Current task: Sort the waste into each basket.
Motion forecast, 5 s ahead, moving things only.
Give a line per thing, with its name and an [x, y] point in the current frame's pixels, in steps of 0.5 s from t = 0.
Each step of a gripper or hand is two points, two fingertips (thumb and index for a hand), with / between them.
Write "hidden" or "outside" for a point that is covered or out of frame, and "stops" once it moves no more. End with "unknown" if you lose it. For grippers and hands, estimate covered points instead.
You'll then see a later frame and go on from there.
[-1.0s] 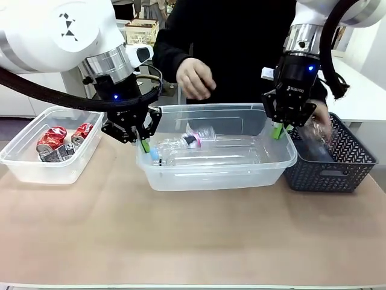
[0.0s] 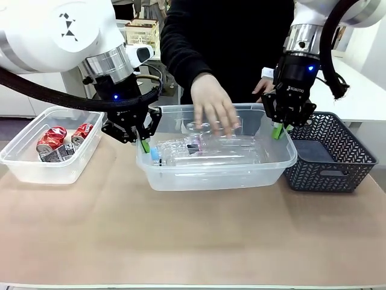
large clear plastic bin: [216, 147] [216, 147] [216, 147] [216, 147] [203, 131] [200, 132] [200, 132] [201, 131] [201, 131] [199, 130] [197, 129]
plastic bottle with purple label and blue cap: [184, 146] [183, 144] [183, 144] [183, 144] [174, 130] [173, 132] [173, 132] [173, 131] [173, 131] stops
clear plastic bottle: [215, 127] [230, 134] [230, 134] [230, 135] [217, 120] [212, 121] stops
clear plastic bottle: [212, 155] [212, 157] [212, 157] [212, 157] [200, 138] [196, 138] [196, 138] [197, 138] [197, 137] stops
hand on the left: [230, 114]/[236, 127] [191, 82]/[194, 89] [154, 91]/[157, 105] [150, 91]/[153, 111] [152, 95]/[163, 117] [153, 98]/[166, 126] [153, 98]/[166, 126] [154, 98]/[167, 126] [154, 98]/[166, 125] stops
hand on the right: [253, 93]/[257, 102] [233, 98]/[238, 105] [218, 92]/[216, 103] [245, 94]/[233, 123] [241, 88]/[235, 119] [236, 94]/[230, 123] [236, 94]/[231, 123] [237, 93]/[232, 123] [237, 94]/[233, 124] [237, 95]/[234, 126] [236, 97]/[234, 128]
robot's left gripper: [147, 151]/[146, 151] [147, 151]/[146, 151] [147, 151]/[146, 151] [147, 151]/[146, 151] [144, 135]/[142, 136] [144, 137]/[143, 138] [145, 136]/[144, 136] [145, 136]/[144, 136] [150, 126]/[140, 128] [153, 81]/[125, 88] [151, 91]/[120, 102]
robot's right gripper: [278, 139]/[275, 139] [278, 139]/[275, 139] [278, 139]/[275, 139] [277, 139]/[275, 139] [259, 122]/[257, 122] [252, 124]/[251, 124] [253, 124]/[252, 124] [253, 124]/[252, 124] [254, 104]/[245, 101] [274, 88]/[254, 75] [293, 95]/[273, 78]

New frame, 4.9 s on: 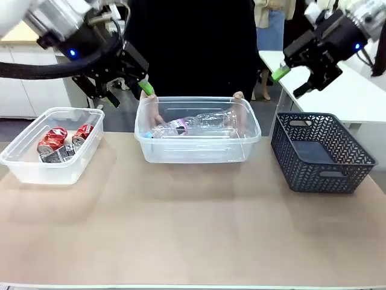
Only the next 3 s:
large clear plastic bin: [198, 129] [196, 129] [194, 129] [192, 123] [168, 133] [144, 142] [124, 150]
plastic bottle with purple label and blue cap: [171, 129] [169, 129] [169, 129] [171, 122] [162, 131] [153, 140] [146, 147]
clear plastic bottle: [211, 121] [209, 121] [209, 121] [208, 119] [175, 128] [143, 137] [116, 144]
clear plastic bottle: [195, 136] [193, 136] [192, 135] [192, 129] [169, 137] [146, 145] [127, 151]
hand on the left: [153, 97]/[165, 123] [152, 97]/[164, 123] [151, 97]/[163, 123] [154, 94]/[164, 118] [147, 100]/[153, 119] [140, 107]/[142, 120] [135, 112]/[133, 121]
hand on the right: [236, 97]/[235, 127] [236, 97]/[233, 128] [235, 97]/[233, 127] [232, 94]/[227, 120] [220, 101]/[217, 120] [209, 107]/[206, 119] [200, 113]/[197, 118]
robot's left gripper: [151, 91]/[120, 103] [156, 82]/[125, 93] [159, 79]/[129, 91] outside/[67, 45] outside/[51, 48] outside/[52, 45] outside/[51, 45]
robot's right gripper: [293, 95]/[273, 78] [289, 94]/[268, 77] [289, 93]/[270, 74] [385, 66]/outside outside stops

